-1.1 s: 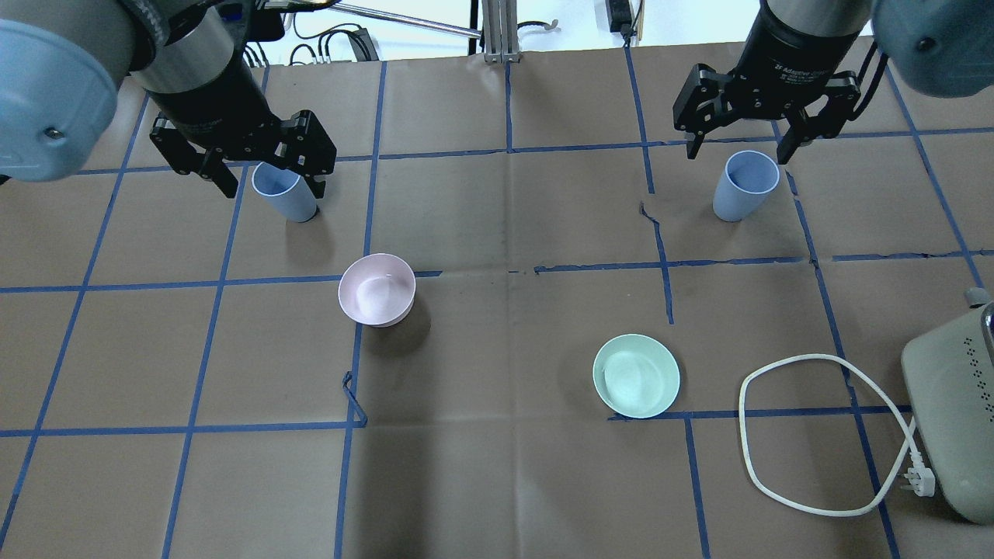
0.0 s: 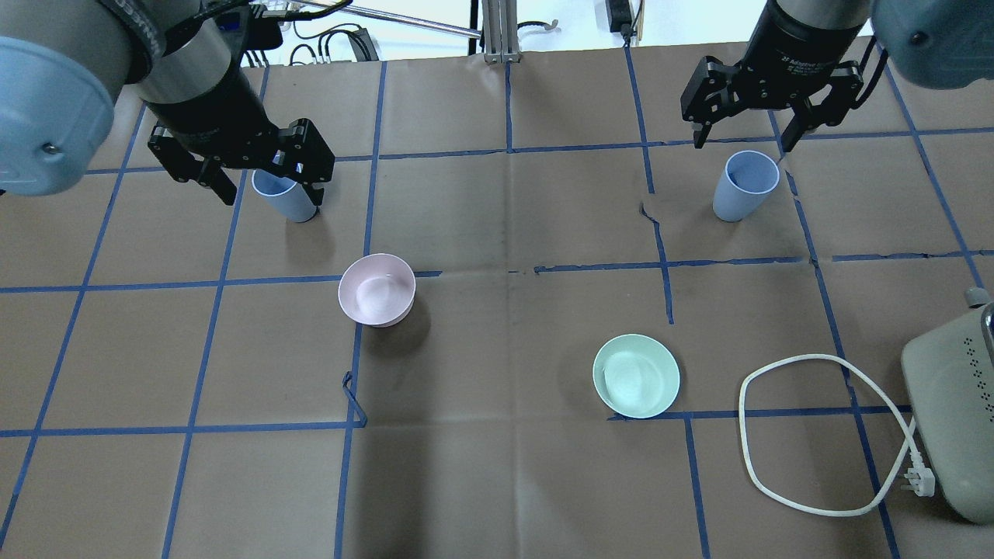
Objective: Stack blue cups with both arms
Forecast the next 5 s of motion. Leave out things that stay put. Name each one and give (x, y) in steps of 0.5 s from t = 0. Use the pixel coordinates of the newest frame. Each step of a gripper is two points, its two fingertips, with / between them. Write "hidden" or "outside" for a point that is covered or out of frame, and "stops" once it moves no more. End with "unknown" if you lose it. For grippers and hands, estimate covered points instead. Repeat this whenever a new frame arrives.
blue cup: (286, 189) (286, 189) (286, 189) (286, 189) (286, 189) (286, 189) (290, 184) (337, 176) (488, 180) (499, 186) (499, 186)
blue cup: (745, 185) (745, 185) (745, 185) (745, 185) (745, 185) (745, 185) (746, 176) (759, 157) (809, 120) (806, 119) (753, 113)
robot's left gripper: (236, 199)/(316, 198) (245, 185)/(319, 184) (264, 158)/(326, 161) (285, 166)/(339, 171) (287, 189)/(334, 192) (291, 191)/(315, 193) (308, 178)/(311, 179) (414, 157)/(417, 157) (507, 184)/(509, 184) (506, 188)/(532, 194) (474, 163)/(533, 174)
robot's right gripper: (703, 142)/(783, 146) (780, 115)/(852, 113) (811, 132)/(876, 129) (776, 157)/(835, 152) (758, 177)/(812, 172) (754, 185)/(790, 182) (766, 170)/(769, 170) (811, 124)/(814, 124) (841, 111)/(844, 111) (841, 112)/(844, 112) (832, 110)/(835, 110)

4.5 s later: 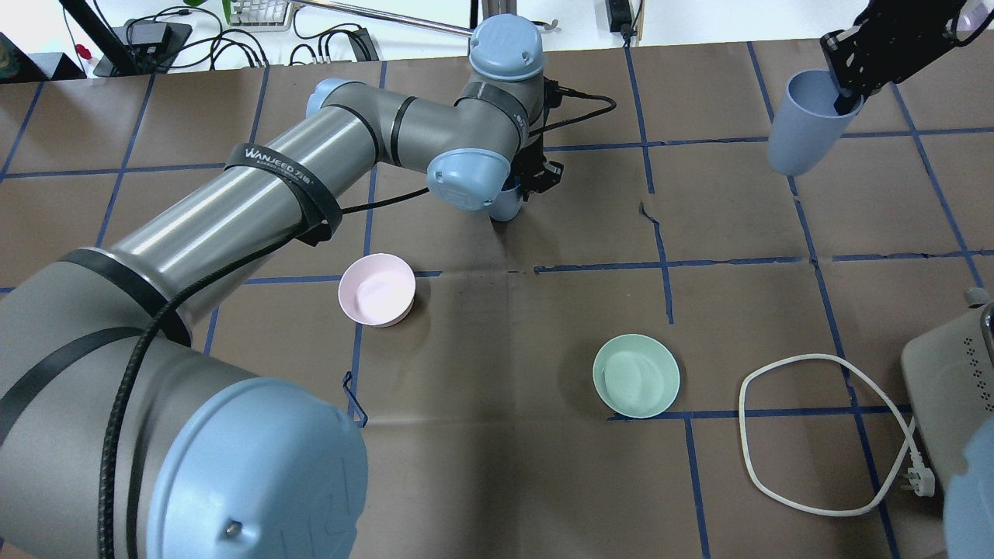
blue cup: (809, 120) (756, 113) (704, 107) (644, 102) (542, 111) (506, 126) (496, 143) (498, 163) stops
robot's left gripper: (507, 189)/(530, 194) (479, 164)/(538, 175) (374, 149)/(443, 155) (265, 159)/(343, 156) (231, 191)/(311, 188) stops
robot's right gripper: (841, 112)/(844, 112) (835, 110)/(838, 110) (770, 106)/(773, 106) (667, 93)/(671, 93) (556, 105)/(559, 106) (525, 131)/(528, 131) (521, 145)/(524, 146) (510, 148)/(526, 151) (500, 118)/(555, 130) (616, 118)/(692, 124) (693, 168)/(777, 173)

